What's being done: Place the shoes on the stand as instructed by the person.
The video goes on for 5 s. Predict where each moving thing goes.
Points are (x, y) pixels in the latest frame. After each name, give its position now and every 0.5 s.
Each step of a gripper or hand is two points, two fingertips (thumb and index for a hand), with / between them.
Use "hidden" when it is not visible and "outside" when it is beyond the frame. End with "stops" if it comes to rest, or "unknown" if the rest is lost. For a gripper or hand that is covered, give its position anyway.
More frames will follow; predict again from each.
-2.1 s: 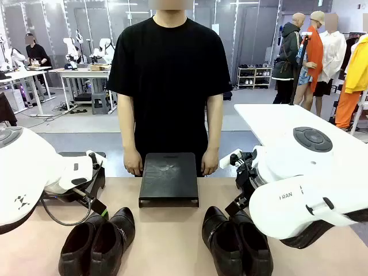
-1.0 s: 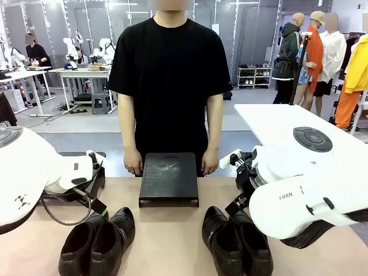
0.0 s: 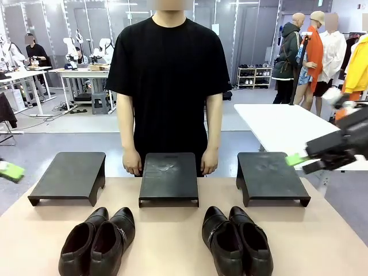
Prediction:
hand on the left: (140, 170)/(137, 175) (141, 169)/(139, 175) (146, 167)/(143, 172) (144, 152)/(140, 157) (127, 118)/(122, 125) (112, 82)/(105, 89) (102, 130)/(91, 137) (98, 138)/(87, 147) (100, 138)/(88, 148) (104, 131)/(90, 140) (107, 129)/(93, 138)
hand on the right: (202, 170)/(204, 174) (203, 170)/(205, 174) (209, 169)/(211, 174) (214, 170)/(216, 175) (213, 173)/(216, 178) (209, 175)/(212, 180) (203, 173)/(206, 177) (199, 171)/(203, 176) (203, 172)/(206, 176) (215, 173)/(218, 177) (217, 174)/(220, 178)
robot's left gripper: (23, 177)/(23, 180) outside outside outside outside outside outside outside outside (54, 209)/(43, 202) (88, 224)/(63, 218)
robot's right gripper: (301, 172)/(287, 163) outside outside outside stops

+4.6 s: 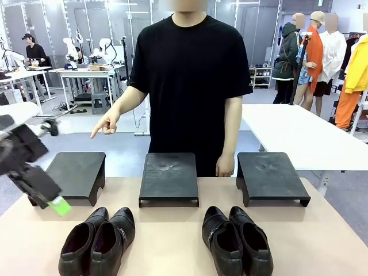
pair of black leather shoes: (97, 243) (97, 243) (97, 243) (97, 243) (97, 243) (97, 243) (96, 243) (83, 230) (62, 210) (40, 190) (41, 188)
hand on the left: (105, 130)/(91, 138) (107, 129)/(94, 138) (109, 129)/(97, 138) (110, 128)/(97, 137) (109, 129)/(97, 138) (109, 129)/(97, 139) (110, 130)/(97, 140) (110, 130)/(97, 139) (110, 128)/(97, 137) stops
robot's left gripper: (65, 213)/(50, 206) (91, 224)/(66, 219) (102, 226)/(74, 222) (107, 235)/(79, 231) (110, 246)/(87, 244) (107, 253)/(92, 251) (98, 253)/(96, 253) (87, 232)/(85, 231) (45, 197)/(43, 197) (32, 195)/(29, 195) (32, 197)/(29, 197)

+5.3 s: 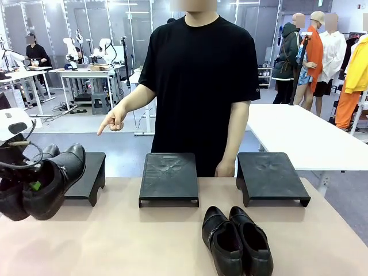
pair of black leather shoes: (41, 182) (51, 165) (60, 165) (68, 164) (70, 166) (70, 170) stops
hand on the left: (110, 126)/(98, 135) (112, 123)/(98, 131) (111, 121)/(97, 129) (110, 119)/(96, 127) (110, 121)/(95, 130) (110, 123)/(96, 131) (110, 127)/(99, 135) (118, 149)/(110, 156) (126, 170)/(120, 176) (133, 175)/(129, 182) (141, 172)/(137, 178)
hand on the right: (216, 175)/(220, 181) (216, 175)/(220, 181) (216, 175)/(220, 181) (216, 175)/(220, 181) (216, 175)/(220, 181) (217, 175)/(220, 180) (216, 175)/(219, 179) (209, 173)/(212, 178) (202, 172)/(205, 177) (199, 168)/(202, 173) (204, 168)/(206, 173)
robot's left gripper: (36, 187)/(34, 187) (49, 170)/(47, 169) (61, 165)/(60, 165) (67, 168)/(65, 168) (69, 171)/(66, 171) (78, 169)/(56, 167) (78, 167)/(56, 166) (79, 167)/(55, 166) (79, 167)/(55, 166) (79, 167)/(56, 166) (56, 158)/(34, 163)

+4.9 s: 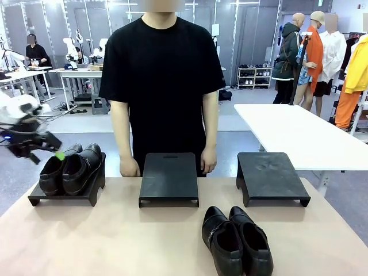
hand on the left: (139, 174)/(135, 179) (150, 166)/(145, 170) (158, 166)/(153, 171) (150, 169)/(146, 174) (142, 173)/(138, 178) (133, 174)/(129, 180) (130, 175)/(125, 181) (135, 174)/(130, 180) (140, 173)/(135, 179) (144, 173)/(139, 178) (146, 172)/(142, 176)
hand on the right: (202, 168)/(204, 174) (213, 164)/(215, 170) (218, 163)/(219, 168) (227, 139)/(230, 145) (232, 121)/(238, 127) (223, 128)/(237, 134) (219, 131)/(237, 138) (221, 128)/(238, 137) (224, 125)/(240, 135) (226, 123)/(242, 134) (228, 121)/(244, 133)
robot's left gripper: (65, 159)/(42, 162) (2, 163)/outside outside stops
robot's right gripper: outside outside outside outside outside outside outside outside outside/(352, 174) (313, 211)/(281, 197) (280, 219)/(248, 207)

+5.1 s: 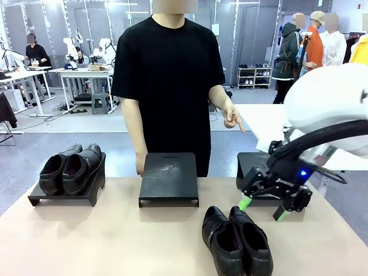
pair of black leather shoes: (238, 243) (238, 243) (238, 243) (238, 243) (237, 243) (238, 242) (258, 221) (287, 193) (291, 186) (284, 176) (278, 166)
robot's right gripper: (275, 220)/(243, 208) (259, 232)/(227, 224) (254, 243)/(223, 238) (241, 253)/(234, 253) (242, 254)/(234, 254) (239, 253)/(236, 253) (257, 229)/(254, 229) (299, 195)/(296, 196) (301, 199)/(298, 199) (295, 193)/(292, 193) (286, 168)/(283, 168)

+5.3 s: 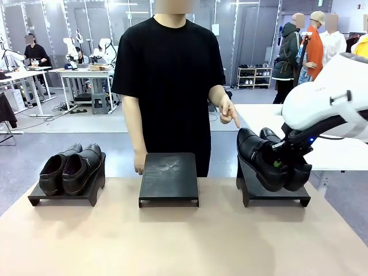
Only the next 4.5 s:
pair of black leather shoes: (274, 160) (270, 158) (270, 161) (270, 164) (271, 167) stops
hand on the left: (145, 170)/(141, 175) (144, 170)/(140, 175) (144, 170)/(140, 175) (144, 170)/(140, 175) (144, 170)/(140, 175) (144, 170)/(140, 175) (145, 170)/(141, 174) (147, 168)/(142, 173) (148, 167)/(144, 172) (159, 164)/(154, 170)
hand on the right: (224, 114)/(239, 128) (224, 114)/(238, 128) (224, 115)/(238, 128) (224, 115)/(238, 129) (224, 116)/(238, 129) (224, 116)/(238, 130) (224, 124)/(237, 137) (227, 145)/(233, 150) (223, 159)/(226, 163) (226, 159)/(229, 163)
robot's right gripper: (279, 166)/(276, 166) (273, 165)/(271, 165) (275, 166)/(272, 166) (274, 170)/(272, 170) (279, 171)/(268, 170) (282, 167)/(266, 166) (286, 167)/(264, 165) (286, 167)/(263, 165) (286, 167)/(263, 165) (281, 163)/(259, 160)

